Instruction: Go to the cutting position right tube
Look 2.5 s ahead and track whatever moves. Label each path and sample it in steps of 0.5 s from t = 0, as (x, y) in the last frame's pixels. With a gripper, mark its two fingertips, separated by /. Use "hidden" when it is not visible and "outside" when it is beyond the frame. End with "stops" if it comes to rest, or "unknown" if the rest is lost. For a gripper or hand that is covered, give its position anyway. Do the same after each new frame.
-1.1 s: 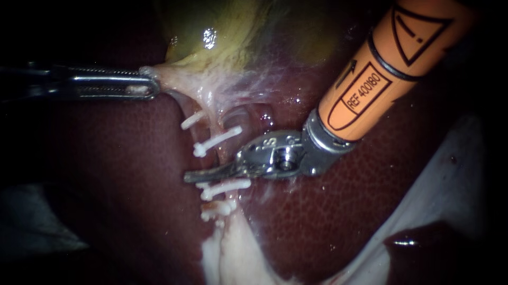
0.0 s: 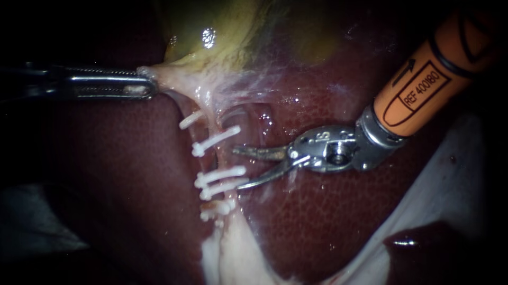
pink tissue tube with white clips: (223, 158) (223, 158) (222, 158) (215, 159) (211, 160) (212, 162)
right gripper: (233, 150)/(237, 188) (222, 147)/(223, 182) (208, 155)/(210, 191) (183, 159)/(187, 193) (164, 158)/(168, 191) (162, 161)/(165, 196)

